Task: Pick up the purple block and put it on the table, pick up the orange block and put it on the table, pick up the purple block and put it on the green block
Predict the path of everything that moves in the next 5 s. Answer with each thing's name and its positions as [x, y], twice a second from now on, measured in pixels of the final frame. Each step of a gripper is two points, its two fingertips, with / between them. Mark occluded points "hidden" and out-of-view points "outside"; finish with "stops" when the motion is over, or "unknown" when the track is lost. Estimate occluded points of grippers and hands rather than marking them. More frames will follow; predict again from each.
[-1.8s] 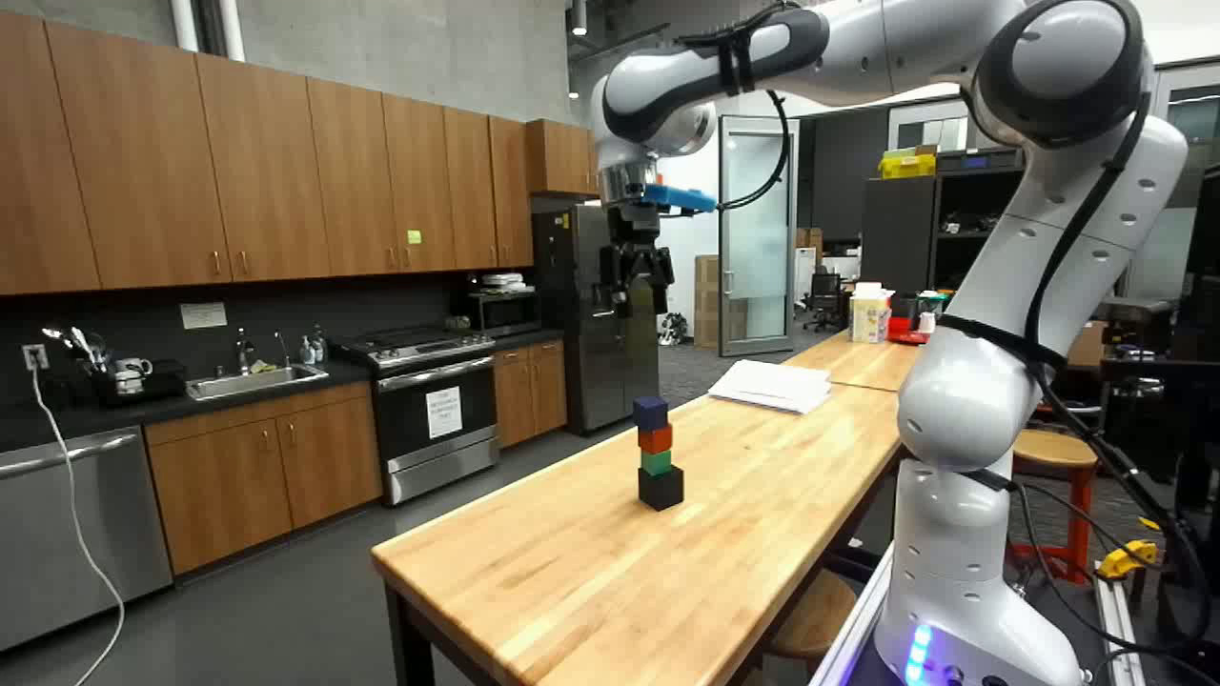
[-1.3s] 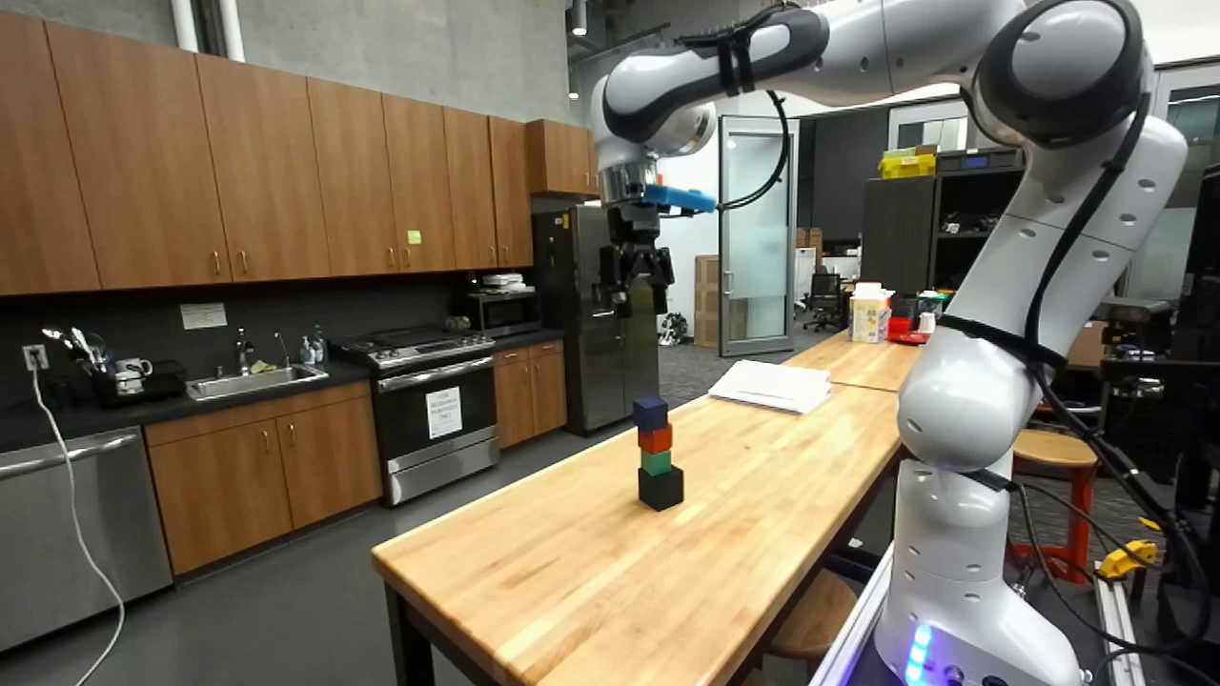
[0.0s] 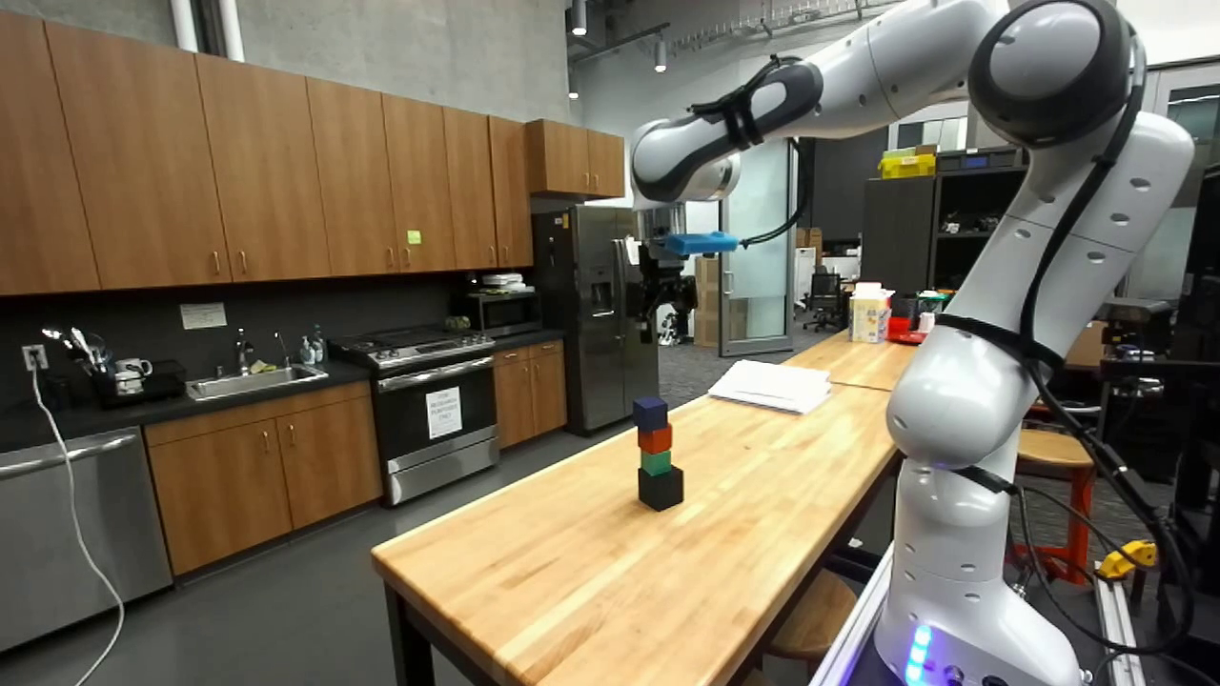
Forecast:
gripper: [681, 337]/[648, 346] [682, 353]/[648, 361] [676, 364]/[641, 373] [674, 377]/[639, 385] [672, 376]/[636, 385] [672, 376]/[636, 385] [671, 378]/[635, 387] [668, 388]/[630, 397] [668, 395]/[630, 405] [668, 404]/[630, 414] [664, 417]/[637, 424]

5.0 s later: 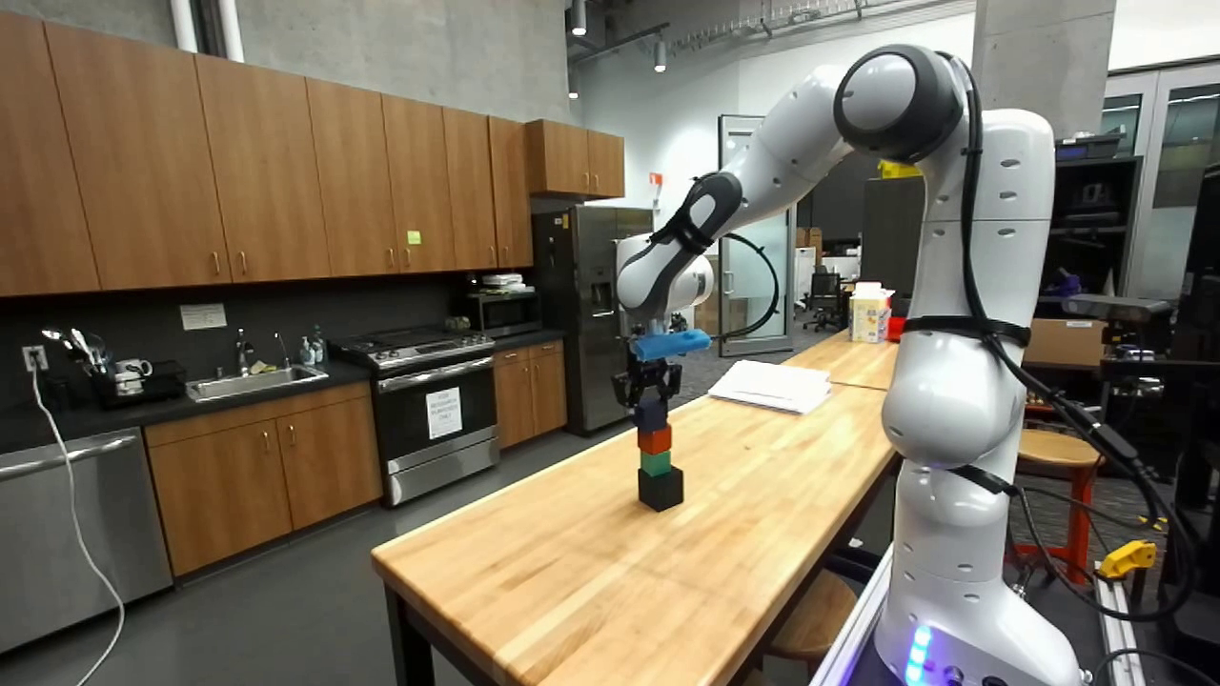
purple block: [650, 414] [648, 410] [633, 406] [619, 443] [618, 486] [626, 522] [629, 550] [625, 558] stops
gripper: [664, 417]/[637, 424] [659, 414]/[637, 420] [643, 411]/[621, 417] [632, 444]/[612, 454] [630, 483]/[613, 497] [638, 519]/[623, 536] [641, 546]/[628, 565] [636, 554]/[624, 573] [624, 543]/[610, 563] [607, 505]/[583, 531] [599, 441]/[573, 460]

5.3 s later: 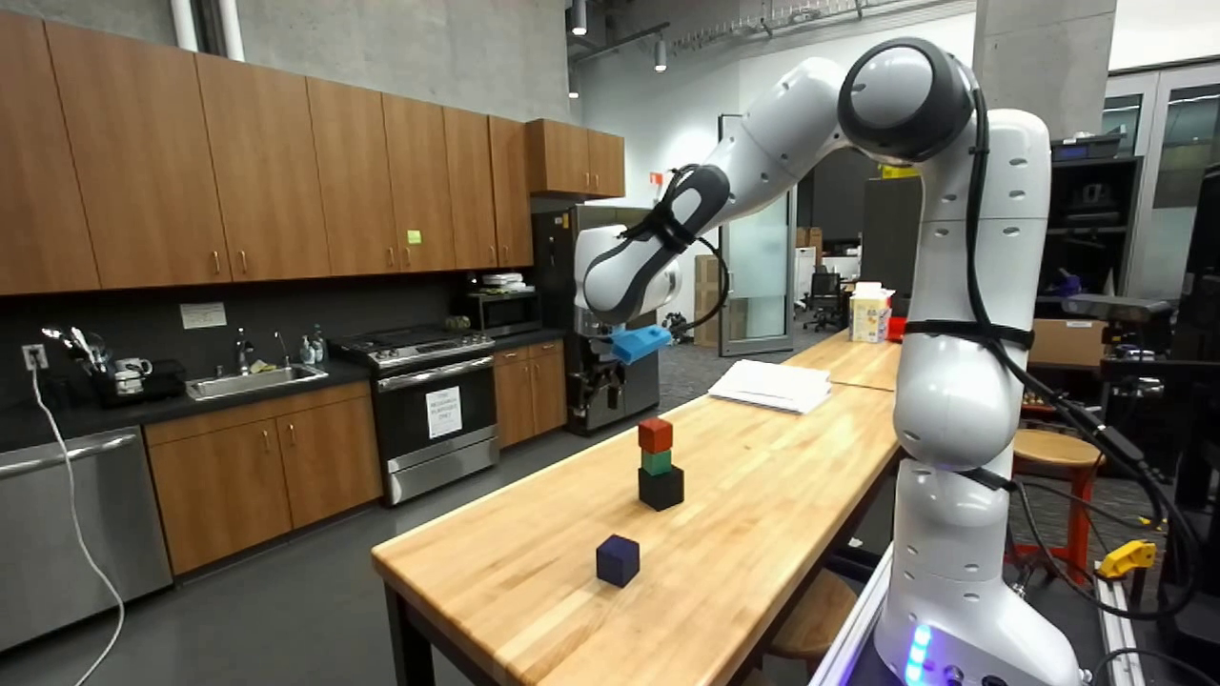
orange block: [656, 436] [656, 436] [656, 436] [656, 436] [656, 436] [653, 434] [649, 429] [644, 425] [637, 439] [629, 463] [622, 487]
gripper: [612, 410]/[585, 427] [634, 392]/[607, 406] [654, 389]/[626, 403] [668, 397]/[640, 411] [678, 419]/[649, 434] [676, 430]/[647, 445] [669, 441]/[651, 450] [662, 433]/[645, 442] [642, 429]/[625, 438] [627, 461]/[613, 474] [629, 486]/[616, 499]

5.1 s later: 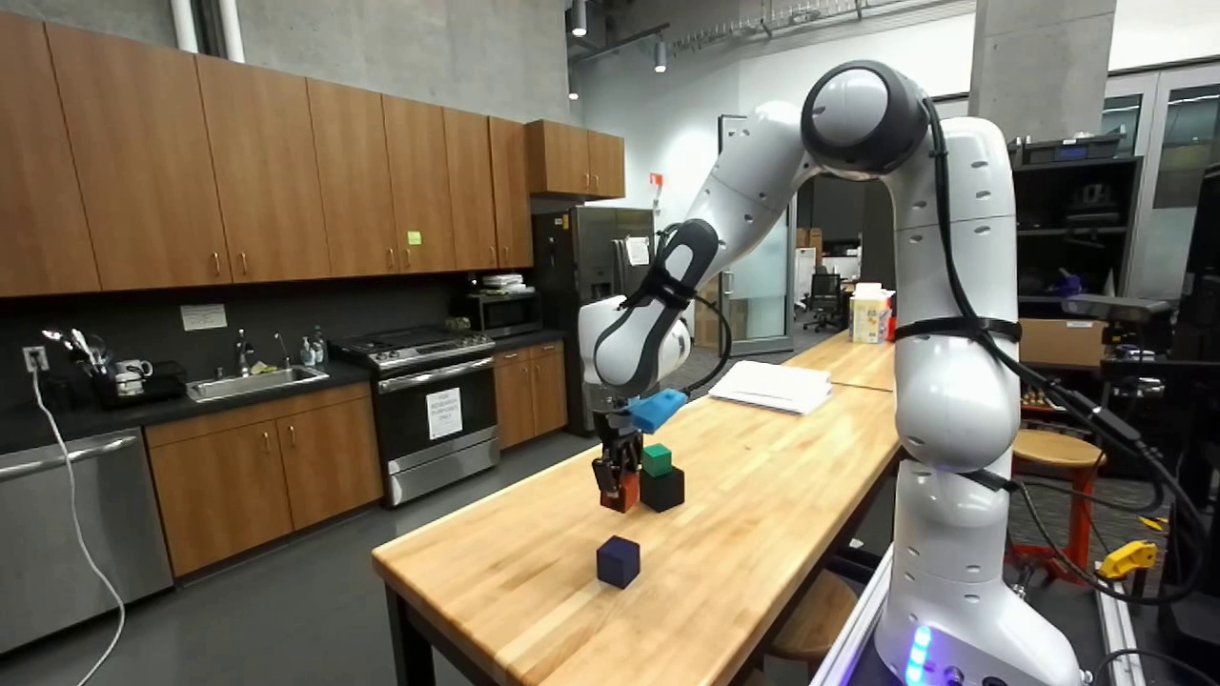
orange block: [620, 494] [627, 513] [628, 522] stops
gripper: [631, 492]/[618, 506] [639, 514]/[627, 529] [639, 521]/[629, 537] [633, 512]/[620, 532] [623, 489]/[604, 515] [622, 467]/[600, 491] [642, 465]/[618, 489] [660, 485]/[634, 510] [657, 503]/[631, 529] [644, 520]/[616, 547] [635, 534]/[608, 563]

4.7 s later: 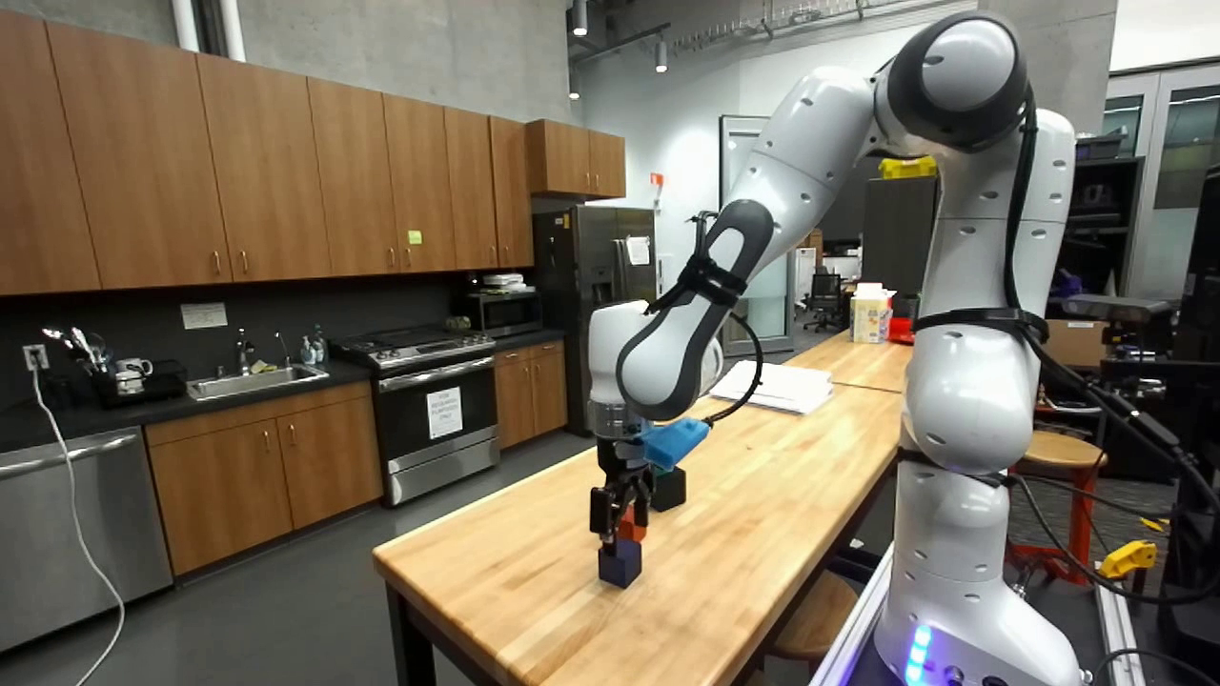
purple block: [618, 560] [618, 560] [618, 560] [618, 560] [618, 560] [617, 547] [611, 497] [605, 456] [619, 428] [637, 423] [648, 424]
gripper: [639, 527]/[611, 555] [634, 538]/[607, 569] [629, 531]/[603, 563] [629, 531]/[602, 562] [628, 546]/[608, 570] [626, 538]/[610, 555] [619, 488]/[602, 503] [615, 450]/[596, 461] [627, 416]/[610, 425] [645, 420]/[628, 428] [657, 419]/[640, 427]

